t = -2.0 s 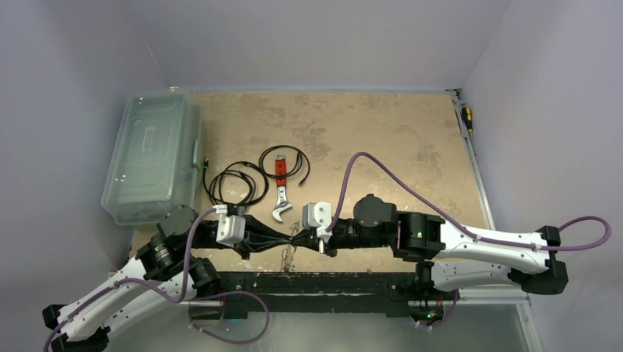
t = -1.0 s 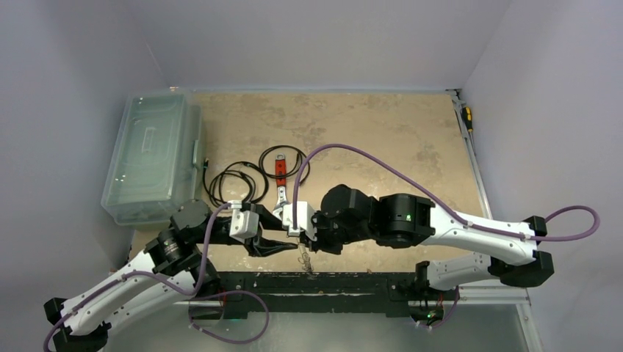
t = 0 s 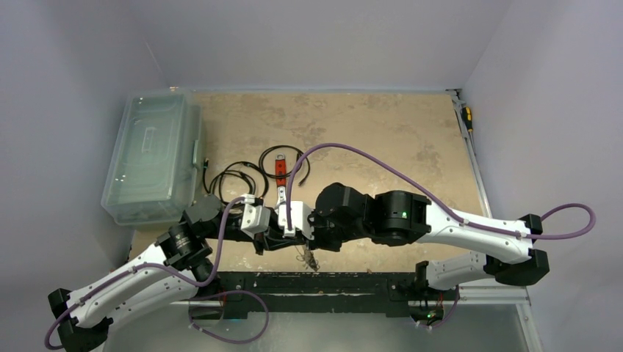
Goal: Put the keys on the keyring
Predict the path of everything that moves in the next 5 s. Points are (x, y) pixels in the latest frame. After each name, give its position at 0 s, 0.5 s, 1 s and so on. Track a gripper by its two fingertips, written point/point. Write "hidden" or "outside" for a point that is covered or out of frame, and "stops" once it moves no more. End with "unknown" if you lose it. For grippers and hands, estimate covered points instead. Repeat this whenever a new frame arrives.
metal keyring plate with small rings: (307, 249) (306, 249) (304, 248) (298, 249) stops
robot's right gripper: (305, 240)/(305, 240) (306, 239)/(306, 239) (305, 239)/(305, 239) (313, 246)/(314, 226) (301, 248)/(301, 236) (297, 247)/(298, 237) (295, 244)/(295, 238) (299, 241)/(299, 241) (302, 242)/(302, 233) (299, 243)/(300, 231) (295, 244)/(295, 234)

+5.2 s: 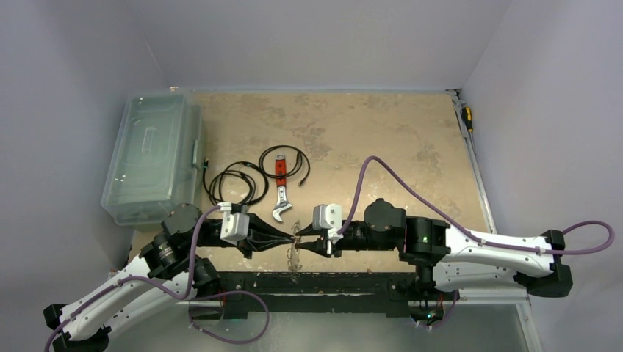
robot's right gripper: (295, 244)/(295, 235) (294, 242)/(294, 238) (292, 240)/(292, 240) (293, 240)/(293, 240) (296, 241)/(296, 241) (302, 242)/(302, 242) (302, 240)/(302, 240) (303, 240)/(303, 238) (309, 247)/(309, 230) (300, 246)/(300, 234) (297, 245)/(297, 236)

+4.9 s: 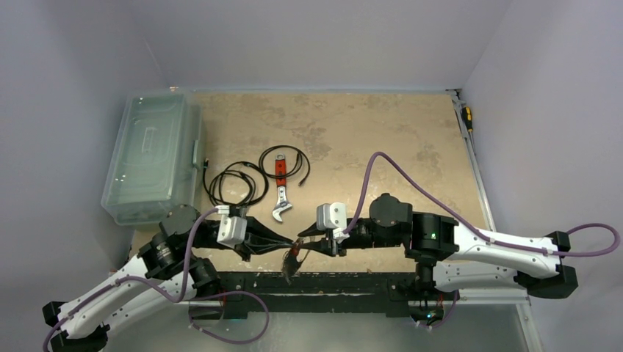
metal keyring plate with small rings: (294, 256) (293, 253) (292, 250) (294, 250) (293, 248) (291, 246) (289, 247) (288, 247) (295, 251) (308, 256) (310, 254)
key with red tag: (295, 250) (295, 249) (295, 248) (296, 246) (294, 244) (293, 245) (290, 246) (289, 246) (297, 247) (312, 251) (318, 250)
robot's left gripper: (294, 242)/(294, 243) (292, 239)/(292, 241) (292, 239)/(292, 240) (292, 237)/(292, 239) (291, 236)/(291, 238) (291, 236)/(291, 238) (291, 236)/(291, 238) (290, 236)/(290, 238) (285, 223)/(285, 249) (295, 221)/(295, 243) (304, 227)/(303, 243)
robot's right gripper: (297, 245)/(297, 235) (296, 245)/(296, 236) (296, 241)/(296, 241) (299, 243)/(299, 240) (297, 248)/(297, 237) (295, 247)/(295, 235) (291, 241)/(291, 240) (290, 240)/(290, 240) (296, 239)/(296, 239) (310, 245)/(310, 245) (314, 242)/(314, 242)

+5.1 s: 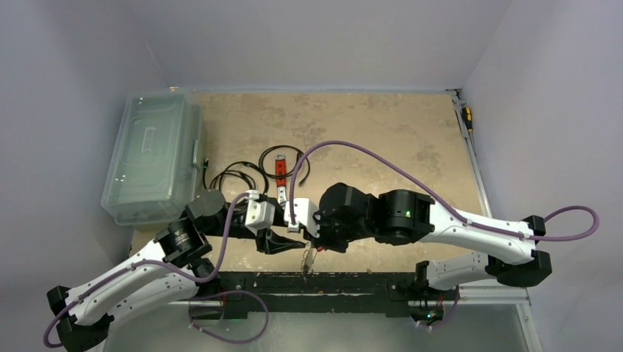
metal keyring plate with small rings: (310, 253) (308, 252) (307, 249) (305, 245) (306, 246) (306, 248) (305, 247) (306, 229) (304, 235) stops
key with red tag: (318, 249) (317, 248) (315, 246) (311, 245) (312, 247) (313, 247) (312, 242) (308, 234) (309, 237) stops
robot's left gripper: (306, 229)/(305, 244) (308, 232)/(307, 243) (308, 237)/(308, 240) (305, 237)/(305, 238) (304, 235)/(304, 237) (307, 232)/(307, 233) (305, 227)/(304, 228) (303, 221)/(303, 223) stops
robot's right gripper: (314, 241)/(314, 241) (312, 240)/(312, 240) (311, 239)/(311, 239) (306, 244)/(308, 228) (318, 241)/(319, 225) (312, 245)/(313, 232) (317, 246)/(319, 232) (322, 247)/(325, 232) (305, 250)/(307, 237) (301, 246)/(302, 239) (302, 238)/(302, 238)

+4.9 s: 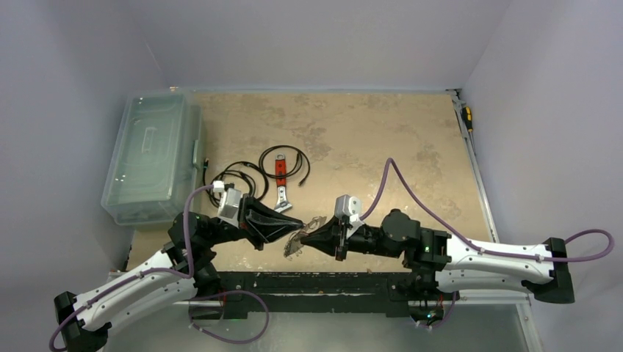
metal keyring plate with small rings: (305, 236) (305, 237) (304, 238) (302, 235) (301, 233) (300, 229) (300, 228) (310, 236) (319, 246) (319, 241) (321, 228)
key with red tag: (306, 239) (307, 239) (308, 239) (305, 235) (305, 232) (302, 229) (302, 225) (311, 225) (322, 231) (324, 226) (330, 204)
robot's left gripper: (303, 222)/(303, 223) (302, 221)/(302, 222) (301, 221)/(301, 222) (300, 219)/(300, 221) (299, 214)/(300, 216) (297, 210)/(297, 212) (297, 209)/(297, 210) (295, 192)/(306, 217) (259, 176)/(282, 201) (253, 176)/(279, 198) (252, 176)/(279, 199)
robot's right gripper: (301, 239)/(301, 238) (306, 234)/(306, 234) (303, 245)/(305, 236) (300, 243)/(303, 232) (299, 235)/(301, 228) (296, 233)/(298, 228) (297, 227)/(297, 226) (307, 228)/(307, 228) (325, 243)/(325, 242) (327, 234)/(327, 234) (332, 210)/(332, 210)

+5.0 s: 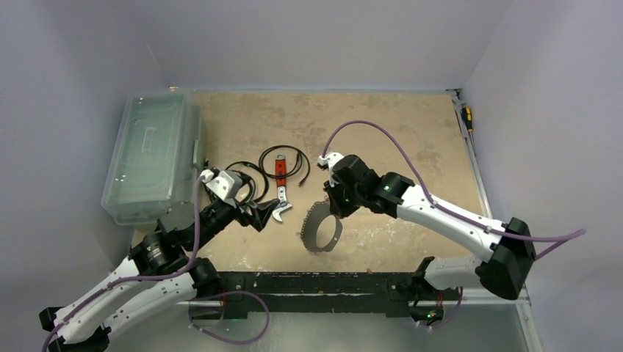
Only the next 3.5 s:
key with red tag: (331, 202) hidden hidden hidden (330, 185) stops
robot's left gripper: (253, 177)/(279, 199) (254, 178)/(280, 200) (254, 178)/(280, 201) (253, 178)/(280, 200) (252, 177)/(279, 197) (251, 178)/(280, 194) (239, 167)/(270, 176) (237, 169)/(268, 175)
robot's right gripper: (332, 210)/(332, 209) (333, 205)/(333, 205) (338, 198)/(338, 198) (335, 178)/(345, 165) (329, 176)/(350, 166) (337, 176)/(365, 169) (359, 166)/(386, 163) (365, 174)/(390, 171)

